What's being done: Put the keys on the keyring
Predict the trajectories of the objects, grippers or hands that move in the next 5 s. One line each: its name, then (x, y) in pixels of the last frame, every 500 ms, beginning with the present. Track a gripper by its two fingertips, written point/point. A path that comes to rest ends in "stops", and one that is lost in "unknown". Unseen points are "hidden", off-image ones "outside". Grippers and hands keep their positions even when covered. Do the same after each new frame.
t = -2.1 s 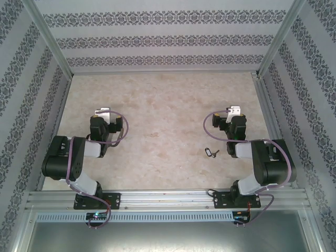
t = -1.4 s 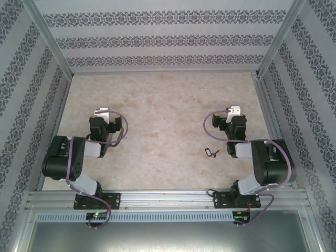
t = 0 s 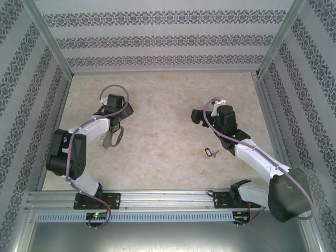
metal key holder plate with rings: (112, 137) (112, 137) (112, 137) (116, 137) (138, 139) hidden hidden (163, 146) (163, 146) (163, 145) (164, 143)
robot's left gripper: (112, 117)/(127, 109) (120, 127)/(135, 118) (120, 130)/(135, 121) (123, 131)/(138, 123) (142, 134)/(159, 129) (168, 146)/(186, 145) (172, 139)/(190, 140) (149, 137)/(166, 135) (155, 137)/(171, 133) (157, 139)/(173, 135) (160, 132)/(176, 129)
robot's right gripper: (195, 111)/(212, 112) (194, 116)/(211, 118) (197, 115)/(214, 118) (204, 112)/(221, 116) (210, 109)/(227, 114) (218, 107)/(235, 114) (218, 113)/(234, 120) (190, 134)/(205, 135) (198, 130)/(217, 132) (190, 136)/(207, 136) (189, 138)/(205, 138)

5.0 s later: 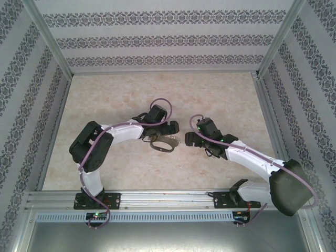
robot's left gripper: (160, 132)/(176, 129) (164, 117)/(180, 116) (151, 124)/(168, 122) (147, 130)/(164, 129) stops
robot's right gripper: (189, 138)/(205, 138) (186, 139)/(202, 140) (183, 139)/(192, 139) (177, 141)/(186, 141) (175, 141)/(181, 141) (173, 141)/(179, 141) (177, 138)/(184, 138) (178, 143)/(183, 143) (177, 144)/(181, 144) (178, 144)/(178, 144) (178, 138)/(178, 138)

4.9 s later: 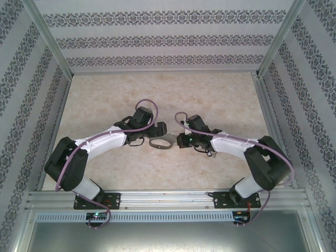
metal key holder plate with rings: (162, 140) (183, 131) (178, 110) (180, 117) (178, 117) (175, 129) (166, 134) (165, 133) (167, 134) stops
robot's left gripper: (147, 131)/(163, 129) (153, 115)/(168, 115) (171, 111)/(176, 112) (170, 105)/(176, 108) (173, 100)/(178, 103) (168, 110)/(172, 110) (163, 121)/(167, 122) (165, 122)/(169, 123) (168, 122)/(169, 122) stops
robot's right gripper: (178, 141)/(178, 141) (184, 121)/(184, 121) (189, 105)/(189, 105) (183, 107)/(183, 107) (181, 106)/(181, 106) (176, 116)/(176, 116) (172, 124)/(172, 124) stops

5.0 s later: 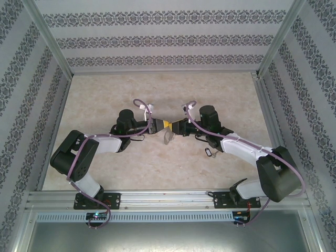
robot's left gripper: (168, 124)/(168, 124) (168, 123)/(168, 124) (166, 119)/(166, 120) (165, 117)/(165, 117) (166, 120)/(166, 120) (167, 124)/(167, 124) (168, 124)/(168, 125) (167, 123)/(168, 124) (167, 120)/(168, 122) (170, 122)/(170, 123) (170, 121)/(170, 121)
robot's right gripper: (169, 126)/(172, 124) (178, 120)/(185, 119) (178, 123)/(185, 122) (177, 122)/(184, 122) (172, 122)/(176, 121) (170, 124)/(173, 123) (169, 123)/(170, 123) (169, 124)/(170, 124) (171, 121)/(171, 121) stops

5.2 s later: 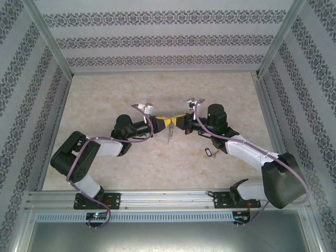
robot's left gripper: (170, 121)/(170, 121) (170, 121)/(170, 121) (168, 123)/(168, 123) (168, 124)/(168, 125) (169, 127)/(169, 128) (170, 127)/(170, 127) (168, 123)/(170, 126) (166, 111)/(170, 116) (169, 116)/(171, 117) (171, 114)/(172, 116) (172, 112)/(172, 113)
robot's right gripper: (172, 119)/(172, 119) (178, 117)/(183, 114) (180, 118)/(186, 116) (173, 126)/(177, 123) (172, 125)/(175, 123) (171, 126)/(173, 125) (172, 126)/(172, 126) (174, 122)/(174, 122) (175, 117)/(175, 117) (176, 112)/(176, 112) (175, 111)/(175, 111)

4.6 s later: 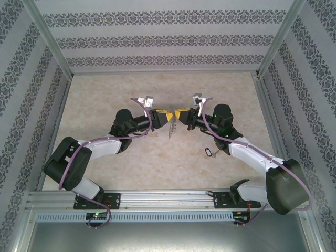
metal key holder plate with rings: (173, 127) (172, 127) (172, 127) (171, 128) (168, 129) (165, 130) (167, 129) (169, 128) (169, 131) (170, 133) (171, 132)
robot's left gripper: (171, 113)/(172, 115) (171, 112)/(172, 113) (172, 112)/(172, 113) (172, 113)/(172, 113) (171, 115)/(171, 115) (165, 115)/(165, 115) (165, 115)/(165, 116) (166, 116)/(166, 116) (168, 119)/(168, 119) stops
robot's right gripper: (176, 112)/(176, 112) (175, 112)/(175, 112) (174, 112)/(174, 112) (176, 111)/(180, 109) (185, 113)/(190, 111) (186, 116)/(192, 116) (183, 117)/(189, 116) (179, 115)/(184, 113) (174, 118)/(177, 116) (172, 119)/(174, 117) (172, 120)/(172, 119)

